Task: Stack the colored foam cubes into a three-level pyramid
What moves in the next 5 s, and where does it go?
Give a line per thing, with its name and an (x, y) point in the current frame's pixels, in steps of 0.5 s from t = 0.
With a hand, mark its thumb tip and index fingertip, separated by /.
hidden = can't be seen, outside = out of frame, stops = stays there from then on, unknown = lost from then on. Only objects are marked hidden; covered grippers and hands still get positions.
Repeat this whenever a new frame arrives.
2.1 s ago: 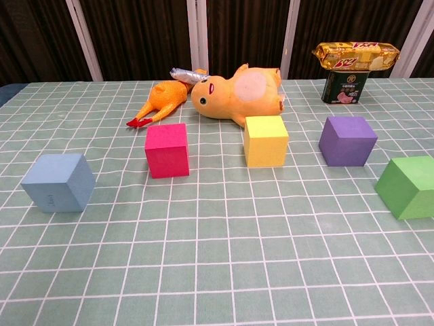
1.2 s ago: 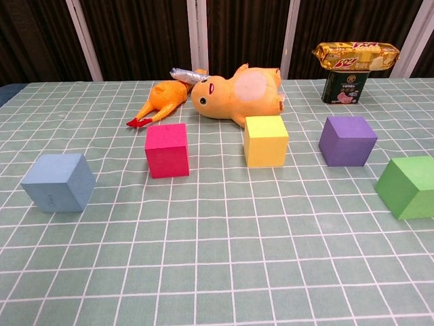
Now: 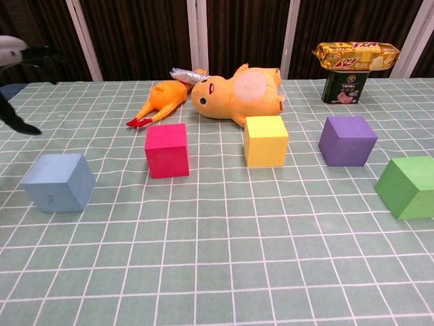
red foam cube: (167, 150) (167, 150) (168, 150) (173, 148) (181, 145) (204, 138) (214, 139) (218, 141) (223, 142) (226, 142) (227, 142)
left robot hand: (40, 133)/(66, 60) (120, 143)/(140, 84) (143, 152)/(161, 96) (158, 152)/(174, 103) (167, 148)/(183, 102) (190, 141)/(206, 95) (201, 141)/(217, 96) (205, 144)/(219, 99) (210, 145)/(224, 99) (213, 144)/(227, 99) (215, 144)/(228, 99)

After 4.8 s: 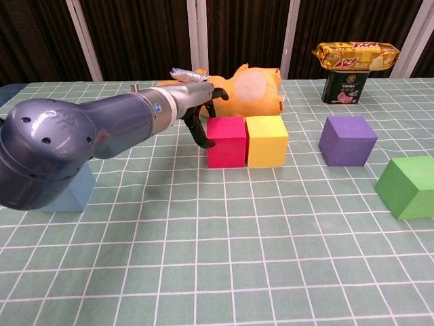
left robot hand: (214, 144)/(227, 99) (216, 144)/(229, 98) (218, 145)/(230, 99) (217, 149)/(230, 102) (212, 158)/(228, 101) (193, 124)/(211, 58) (85, 96)/(95, 23) outside outside outside outside
right robot hand: outside outside outside outside outside outside outside outside (413, 115)/(387, 54) (381, 124)/(356, 71) (365, 136)/(342, 86)

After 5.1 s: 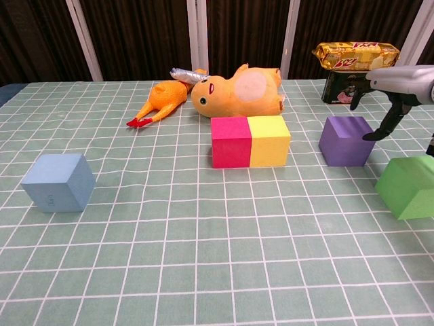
purple foam cube: (347, 141) (347, 141) (347, 141) (347, 141) (342, 138) (329, 133) (318, 135) (315, 135) (314, 132) (313, 133) (310, 134)
right robot hand: (363, 138)/(340, 88) (358, 142)/(337, 93) (353, 145)/(332, 97) (349, 145)/(329, 97) (343, 141)/(323, 93) (330, 136)/(308, 90) (319, 139)/(294, 93) (314, 140)/(289, 95) (313, 137)/(289, 92) (311, 137)/(287, 92) (308, 138)/(285, 93)

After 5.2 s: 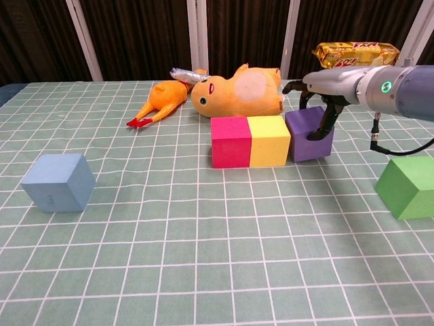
right robot hand: (307, 138)/(283, 93) (303, 139)/(279, 93) (302, 141)/(277, 95) (302, 142)/(278, 97) (303, 145)/(278, 102) (308, 149)/(281, 105) (338, 142)/(309, 95) (378, 154)/(344, 107) (375, 170)/(341, 124) (366, 173)/(332, 128) (359, 175)/(327, 128)

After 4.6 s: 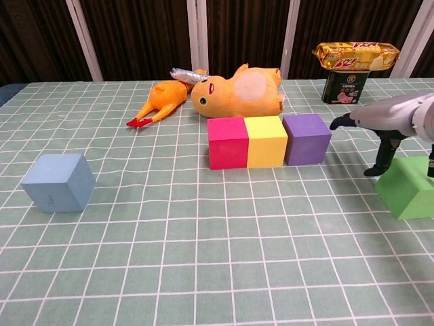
right robot hand: (364, 174)/(331, 129) (357, 175)/(326, 128) (356, 177)/(325, 129) (354, 179)/(324, 131) (355, 178)/(323, 130) (360, 165)/(326, 117) (391, 156)/(349, 103) (420, 171)/(372, 116) (433, 197)/(390, 141) (432, 202)/(387, 146) (413, 195)/(371, 141)

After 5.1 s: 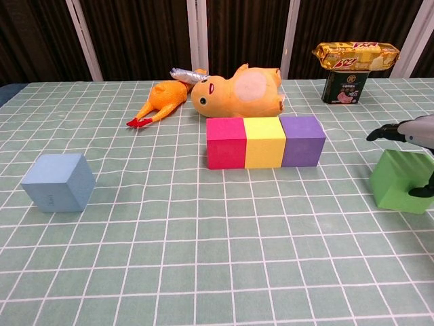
green foam cube: (406, 181) (406, 181) (406, 181) (405, 175) (390, 144) (355, 97) (302, 88) (302, 103) (300, 105) (297, 106) (294, 109)
right robot hand: (409, 193)/(368, 139) (409, 194)/(372, 140) (410, 193)/(376, 138) (407, 185)/(376, 129) (393, 153)/(360, 96) (359, 105)/(322, 52) (303, 92)/(269, 45) (302, 107)/(271, 62) (299, 107)/(271, 63) (296, 109)/(267, 65) (292, 112)/(263, 70)

